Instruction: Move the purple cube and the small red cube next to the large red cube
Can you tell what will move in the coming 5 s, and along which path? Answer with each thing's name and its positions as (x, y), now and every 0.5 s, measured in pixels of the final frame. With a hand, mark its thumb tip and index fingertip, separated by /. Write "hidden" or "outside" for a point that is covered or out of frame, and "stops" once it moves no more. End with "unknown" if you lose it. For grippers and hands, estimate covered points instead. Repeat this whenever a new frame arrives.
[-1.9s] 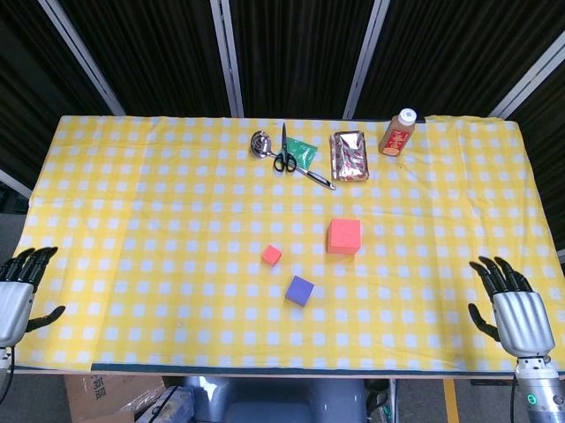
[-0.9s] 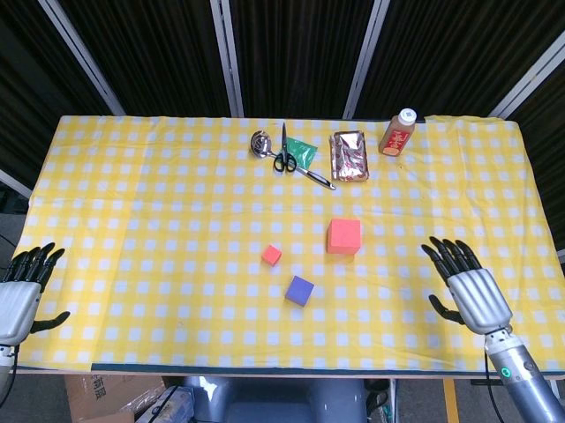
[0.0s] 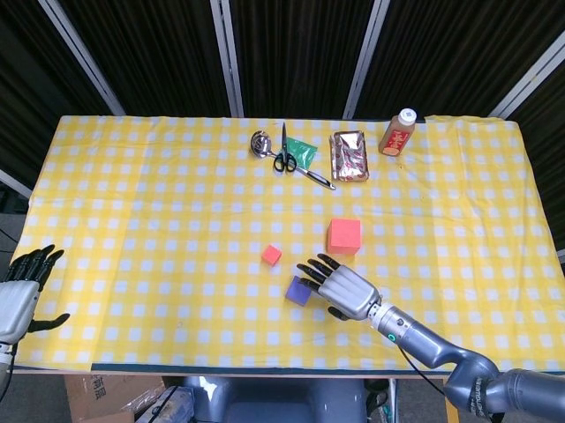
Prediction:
purple cube: (299, 291) (298, 292) (301, 294) (298, 288) (291, 267) (290, 243) (299, 234) (307, 236) stops
small red cube: (271, 256) (271, 256) (271, 256) (271, 256) (271, 256) (273, 251) (275, 243) stops
left robot hand: (70, 315)/(64, 250) (72, 316)/(66, 252) (72, 316)/(66, 252) (72, 317)/(67, 253) (73, 319)/(69, 254) (75, 321)/(71, 256) (75, 322)/(73, 258) stops
right robot hand: (329, 308)/(299, 280) (317, 309)/(287, 282) (314, 308)/(289, 285) (307, 301)/(287, 278) (297, 280)/(283, 255) (292, 257)/(285, 230) (298, 249)/(294, 221) (306, 250)/(302, 222) (308, 253)/(305, 225) (308, 253)/(305, 225) (303, 254)/(298, 210)

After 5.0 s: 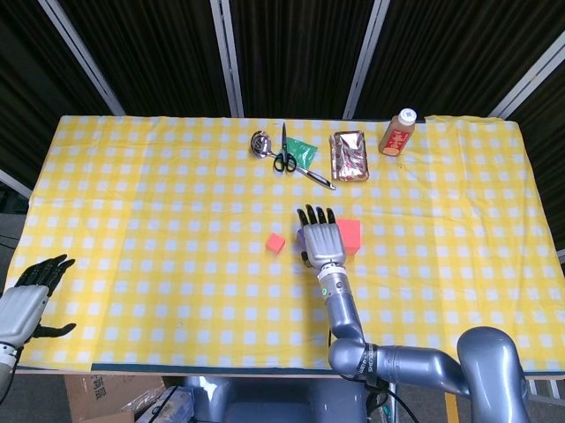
small red cube: (275, 243) (275, 243) (275, 243) (275, 245) (275, 252) (274, 256) (275, 252) (282, 244) (292, 240) (299, 238) (301, 239)
right robot hand: (303, 254)/(298, 210) (287, 268)/(279, 232) (280, 265)/(272, 232) (280, 263)/(273, 232) (279, 266)/(273, 239) (277, 266)/(273, 244) (277, 261)/(272, 240) (285, 253)/(279, 232) (295, 248)/(290, 227) (302, 247)/(296, 226) (304, 247)/(298, 226)

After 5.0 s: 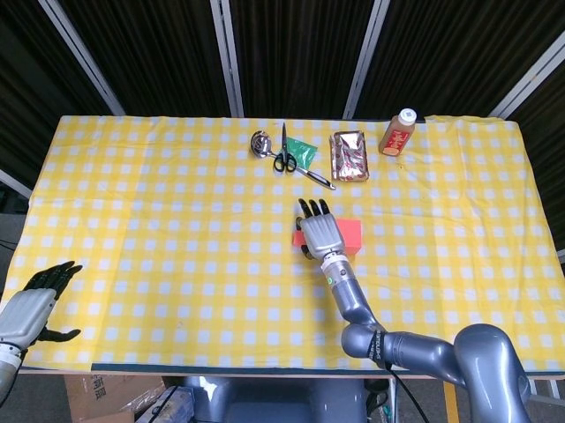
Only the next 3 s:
right robot hand: (304, 247)/(298, 226) (303, 249)/(296, 225) (298, 252)/(288, 219) (295, 263)/(286, 240) (299, 263)/(291, 240) (304, 263)/(296, 240) (307, 264)/(299, 240)

